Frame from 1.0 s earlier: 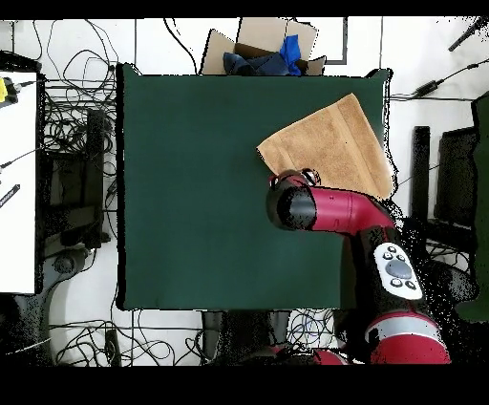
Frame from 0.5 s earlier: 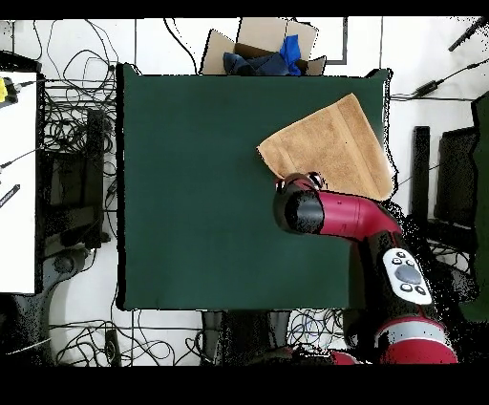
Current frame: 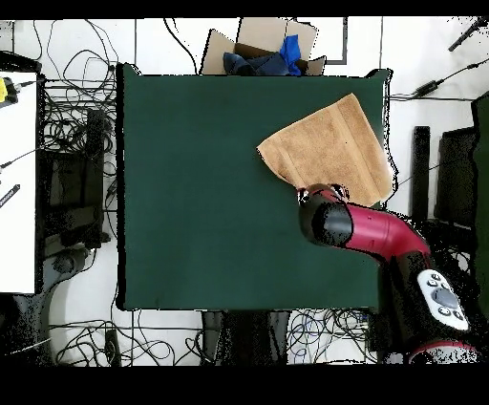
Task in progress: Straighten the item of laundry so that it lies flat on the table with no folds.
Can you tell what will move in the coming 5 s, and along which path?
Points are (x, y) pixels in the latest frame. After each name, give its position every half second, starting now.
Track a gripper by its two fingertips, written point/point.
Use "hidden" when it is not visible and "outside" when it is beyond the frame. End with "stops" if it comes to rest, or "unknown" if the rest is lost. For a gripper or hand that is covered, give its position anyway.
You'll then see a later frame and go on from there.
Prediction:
gripper: (312, 189)/(327, 186) (311, 195)/(327, 193) (302, 193)/(317, 191) (300, 193)/(315, 190) (313, 195)/(327, 193) (321, 204)/(335, 203) (312, 200)/(326, 198) (309, 198)/(323, 195) (310, 197)/(324, 195) (321, 200)/(335, 198) (328, 203)/(343, 201)

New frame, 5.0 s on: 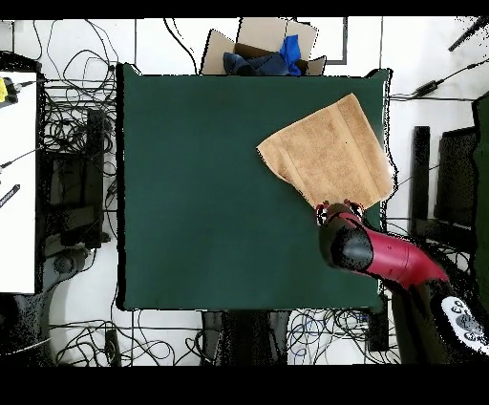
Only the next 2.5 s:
gripper: (328, 203)/(343, 201) (327, 202)/(342, 201) (311, 198)/(325, 195) (304, 205)/(319, 200) (317, 205)/(331, 202) (309, 206)/(323, 202)

